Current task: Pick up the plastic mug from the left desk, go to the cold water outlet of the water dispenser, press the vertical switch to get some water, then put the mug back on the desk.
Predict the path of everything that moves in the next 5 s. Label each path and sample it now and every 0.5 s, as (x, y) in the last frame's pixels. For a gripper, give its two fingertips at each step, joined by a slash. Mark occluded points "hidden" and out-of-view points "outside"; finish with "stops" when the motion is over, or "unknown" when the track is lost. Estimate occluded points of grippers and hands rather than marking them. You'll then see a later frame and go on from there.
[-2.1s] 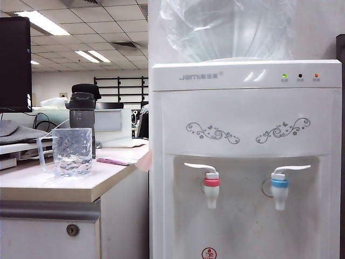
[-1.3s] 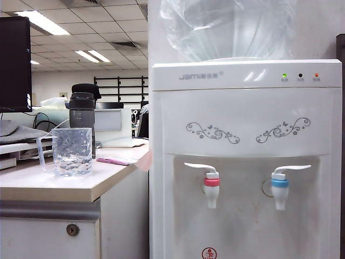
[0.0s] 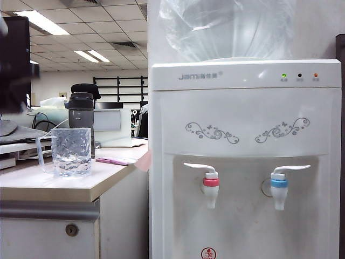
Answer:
robot's left gripper: (25, 106)/(25, 106) (8, 153)/(39, 148) (19, 152)/(44, 148) (21, 151)/(46, 148) (15, 155)/(40, 152) (22, 156)/(46, 154) (29, 151)/(45, 149) (35, 153)/(38, 153) (42, 154)/(46, 154) (47, 152)/(48, 152) (48, 151)/(49, 151)

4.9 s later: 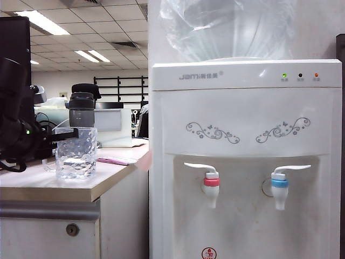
clear plastic mug: (73, 153) (73, 153) (75, 154) (71, 154) (70, 154) (72, 154) (72, 154) (73, 152) (73, 132) (74, 106) (76, 60)
robot's left gripper: (48, 151)/(49, 151) (47, 151)/(48, 151) (40, 156)/(53, 156) (35, 156)/(49, 155) (42, 156)/(54, 155) (51, 150)/(54, 150) (52, 149)/(53, 149) (55, 146)/(55, 146) (59, 131)/(59, 131) (59, 105)/(59, 105) (61, 66)/(62, 66)

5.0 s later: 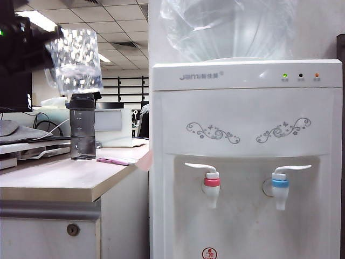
clear plastic mug: (74, 62) (119, 34) (161, 32) (208, 38) (248, 144) (255, 191) (271, 204) (282, 228) (285, 229) (286, 229) (284, 245)
robot's left gripper: (61, 67)/(61, 67) (107, 45)/(107, 45) (146, 46)/(146, 46) (180, 53)/(181, 53) (214, 132)/(215, 132) (219, 170)/(220, 170) (235, 179)/(236, 179) (247, 204)/(247, 204) (249, 205)/(250, 205) (249, 205)/(250, 206) (246, 226)/(246, 226)

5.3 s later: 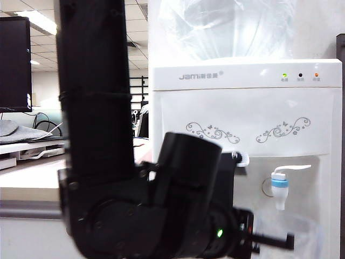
clear plastic mug: (284, 255) (282, 250) (289, 248) (289, 255) (288, 252) (290, 247) (290, 244) (288, 240) (286, 237) (286, 237) (288, 237)
robot's left gripper: (247, 234)/(247, 234) (244, 224)/(244, 224) (251, 226)/(251, 226) (248, 240)/(249, 240) (245, 241)/(246, 241) (251, 230)/(252, 230) (249, 227)/(249, 227) (244, 221)/(244, 221) stops
robot's right gripper: outside outside outside outside outside outside outside outside outside (339, 42)/(339, 42) (319, 46)/(319, 46)

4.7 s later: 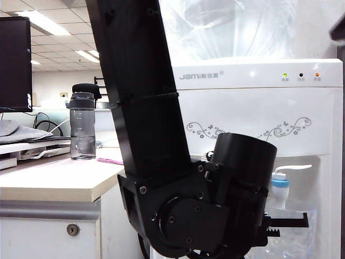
clear plastic mug: (286, 236) (290, 237) stops
robot's left gripper: (243, 219)/(244, 219) (249, 221)/(249, 221) (251, 220)/(251, 220) (250, 220)/(251, 220) (250, 220)/(251, 220) (248, 219)/(248, 219) stops
robot's right gripper: (332, 36)/(332, 36) (320, 61)/(320, 61) (335, 111)/(335, 111) (341, 123)/(341, 123) (318, 140)/(318, 140) (304, 153)/(304, 153) (296, 159)/(296, 159) (302, 160)/(302, 160) (302, 161)/(302, 161) (299, 166)/(299, 166) (298, 169)/(298, 169)

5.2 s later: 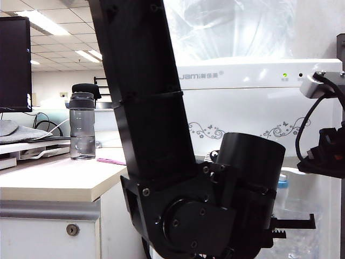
robot's right gripper: (298, 170)/(298, 170) (298, 172)/(298, 172) (299, 174)/(299, 174) (300, 179)/(300, 179) (309, 201)/(309, 201) (303, 173)/(303, 173) (307, 147)/(307, 147) (304, 154)/(304, 154) (294, 159)/(294, 159) (294, 165)/(294, 165) (295, 167)/(295, 167)

